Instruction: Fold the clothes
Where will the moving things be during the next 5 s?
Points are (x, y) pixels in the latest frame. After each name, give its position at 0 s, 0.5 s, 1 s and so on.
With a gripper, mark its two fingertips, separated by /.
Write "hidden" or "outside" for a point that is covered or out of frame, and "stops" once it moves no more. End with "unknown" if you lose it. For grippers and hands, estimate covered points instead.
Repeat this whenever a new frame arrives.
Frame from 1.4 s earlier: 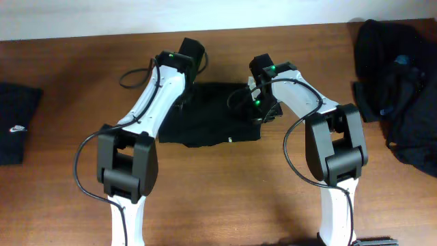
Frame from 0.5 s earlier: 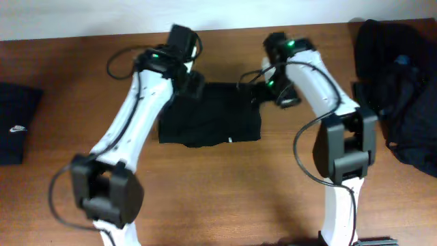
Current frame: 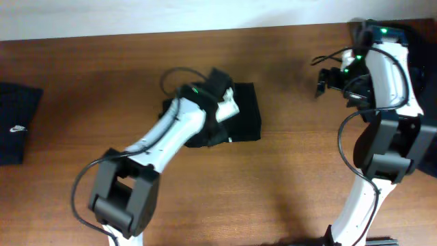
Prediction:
black garment with white lettering: (210, 113) (210, 113) (210, 113) (210, 112) (207, 110) (207, 110) (202, 110) (195, 110) (181, 109) (131, 110) (80, 112)
robot's left gripper: (197, 111)/(214, 135) (198, 123)/(210, 151) (197, 111)/(211, 136) (199, 105)/(210, 130) (199, 115)/(203, 126) (203, 124)/(203, 125) (210, 118)/(210, 119) (200, 104)/(201, 106) (173, 93)/(175, 95) (132, 98)/(134, 99) (69, 101)/(71, 102)
robot's right gripper: (316, 96)/(346, 105) (327, 96)/(356, 107) stops

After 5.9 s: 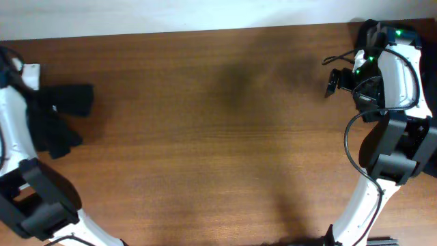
black garment with white lettering: (51, 113) (27, 123) (19, 115) hidden hidden hidden (100, 59) (179, 78) (190, 85) (198, 101) (204, 101)
robot's left gripper: (37, 110)/(39, 109) (16, 119)/(17, 117) outside outside outside outside (105, 33)/(105, 30) (173, 59)/(176, 60) (178, 65)/(180, 67) (193, 89)/(195, 91) (195, 88)/(197, 89)
robot's right gripper: (327, 96)/(356, 107) (327, 96)/(356, 107) (327, 96)/(356, 107) (327, 96)/(356, 107) (327, 96)/(356, 107) (327, 96)/(356, 107) (327, 96)/(356, 107) (327, 96)/(356, 107) (327, 96)/(356, 107) (327, 96)/(356, 107) (319, 95)/(343, 105)

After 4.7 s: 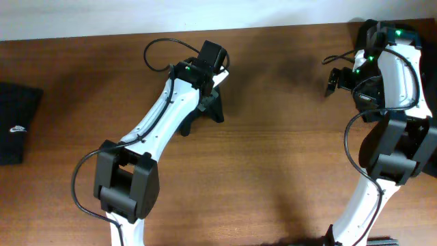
black garment with white lettering: (201, 108) (205, 97) (207, 85) (201, 79) (191, 77) (184, 75) (182, 73) (184, 75) (186, 81) (184, 105) (203, 128)
robot's left gripper: (194, 90)/(196, 92) (198, 80)/(200, 81) (207, 58)/(209, 59) (191, 58)/(193, 58) (183, 61)/(185, 61) (179, 56)/(182, 55) (180, 52)/(183, 52) (185, 54)/(187, 54) (185, 60)/(188, 59) (183, 85)/(186, 84) (195, 110)/(198, 110)
robot's right gripper: (327, 95)/(356, 106) (304, 99)/(323, 105) (240, 99)/(257, 91) (229, 92)/(250, 79) (226, 64)/(253, 43) (219, 74)/(245, 53) (211, 87)/(233, 62) (204, 89)/(225, 62) (212, 73)/(216, 68) (225, 88)/(225, 87) (241, 109)/(241, 109)

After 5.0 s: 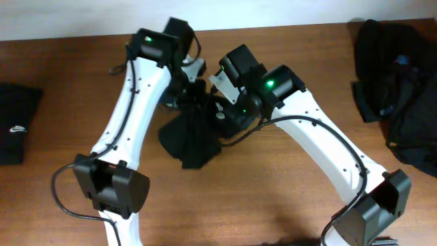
black garment with white lettering: (203, 128) (218, 144) (231, 146) (234, 138) (234, 127) (234, 115) (234, 115) (234, 115) (236, 115) (235, 113) (226, 107)
robot's left gripper: (195, 110)/(198, 110) (210, 132)/(213, 132) (223, 140)/(225, 141) (223, 118)/(225, 119) (211, 85)/(234, 94) (202, 51)/(229, 61) (223, 97)/(227, 99) (232, 120)/(232, 120) (233, 123)/(233, 123) (226, 125)/(226, 125) (208, 107)/(208, 107)
robot's right gripper: (241, 109)/(241, 109) (259, 134)/(259, 134) (272, 135)/(273, 135) (266, 117)/(266, 117) (255, 92)/(263, 88) (253, 86)/(280, 76) (266, 92)/(284, 86) (262, 100)/(263, 100) (258, 97)/(258, 97) (255, 91)/(255, 91) (255, 88)/(257, 88)

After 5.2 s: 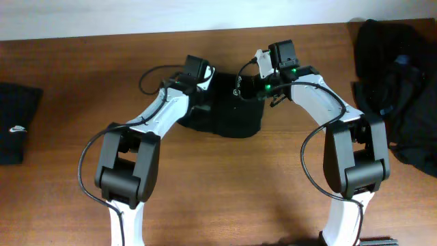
black garment with white lettering: (223, 105) (218, 103) (218, 103) (221, 103) (224, 99) (224, 94) (221, 90) (219, 94) (215, 98) (210, 103) (210, 103)
robot's left gripper: (204, 96)/(204, 96) (191, 62)/(197, 63) (202, 115)/(202, 115) (206, 111)/(206, 111) (205, 96)/(205, 96) (193, 58)/(207, 62) (175, 80)/(195, 78) (174, 104)/(193, 99) (170, 113)/(190, 108) (164, 120)/(185, 116) (179, 119)/(199, 114)
robot's right gripper: (251, 89)/(261, 86) (258, 86)/(265, 84) (251, 96)/(252, 96) (249, 103)/(250, 103) (259, 124)/(260, 124) (257, 129)/(258, 128) (243, 93)/(259, 90) (234, 102)/(246, 98) (218, 121)/(227, 120) (209, 112)/(228, 110) (288, 88)/(317, 93)

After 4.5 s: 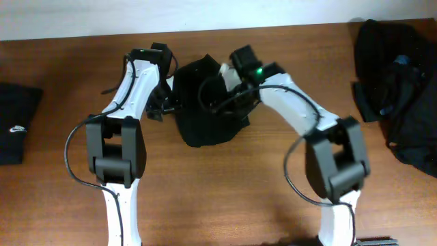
black garment with white lettering: (210, 103) (210, 103) (210, 103) (210, 103) (210, 103) (211, 103) (214, 102) (220, 100) (224, 100) (213, 96) (180, 95)
robot's left gripper: (164, 120)/(185, 116) (179, 119)/(199, 114) (179, 119)/(202, 116) (174, 120)/(197, 116) (174, 123)/(199, 118) (181, 119)/(206, 112) (196, 117)/(217, 109) (204, 114)/(224, 108) (214, 115)/(219, 114) (205, 110)/(207, 110) (171, 109)/(173, 108)
robot's right gripper: (209, 112)/(228, 110) (288, 88)/(317, 93) (330, 93)/(359, 106) (330, 94)/(359, 107) (318, 96)/(345, 104) (295, 97)/(322, 99) (296, 98)/(322, 99) (296, 98)/(322, 99) (297, 98)/(324, 98) stops

